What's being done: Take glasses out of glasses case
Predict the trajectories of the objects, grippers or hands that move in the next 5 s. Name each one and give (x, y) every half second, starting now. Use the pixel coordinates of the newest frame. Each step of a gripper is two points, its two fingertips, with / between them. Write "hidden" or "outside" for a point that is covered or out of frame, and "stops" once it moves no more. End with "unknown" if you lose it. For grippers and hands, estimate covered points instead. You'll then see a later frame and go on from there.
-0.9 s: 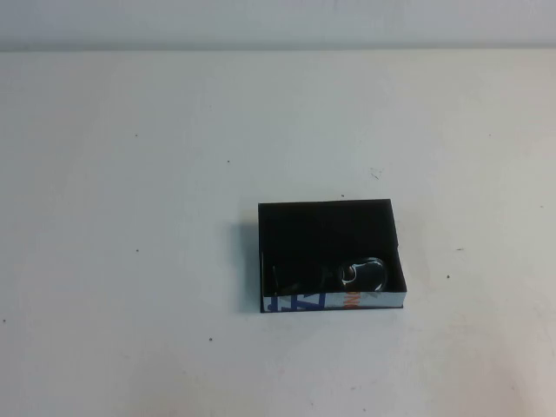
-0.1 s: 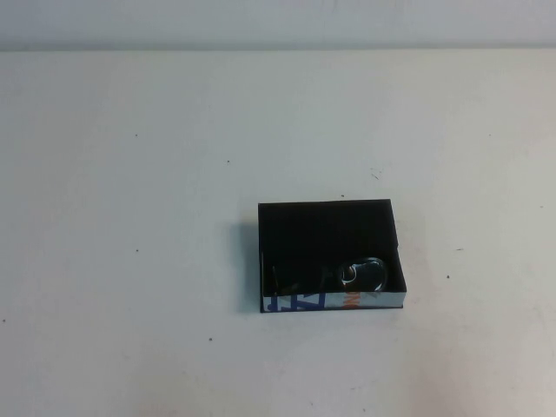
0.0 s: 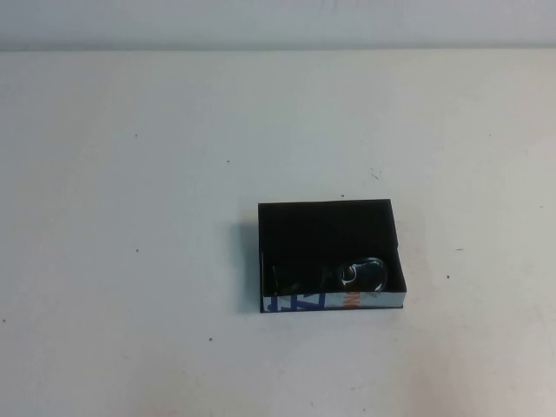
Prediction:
black-framed glasses: (330, 276) (330, 276) (330, 278) (332, 285) (333, 287) (333, 287) (333, 284) (386, 205) (509, 308) (500, 304) (497, 302)
robot's right gripper: outside outside (527, 229)/(527, 229) (367, 260)/(367, 242) (332, 285)/(328, 257) (327, 299)/(324, 272) (324, 295)/(323, 287) (370, 213)/(373, 208) (498, 300)/(504, 300) (491, 298)/(503, 298) (510, 243)/(538, 243)

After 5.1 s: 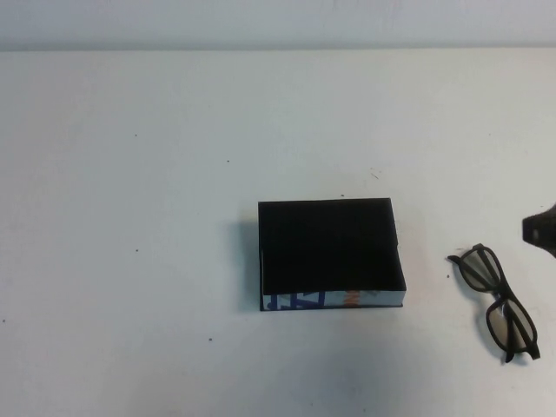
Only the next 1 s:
robot's right gripper: (533, 238)/outside outside outside

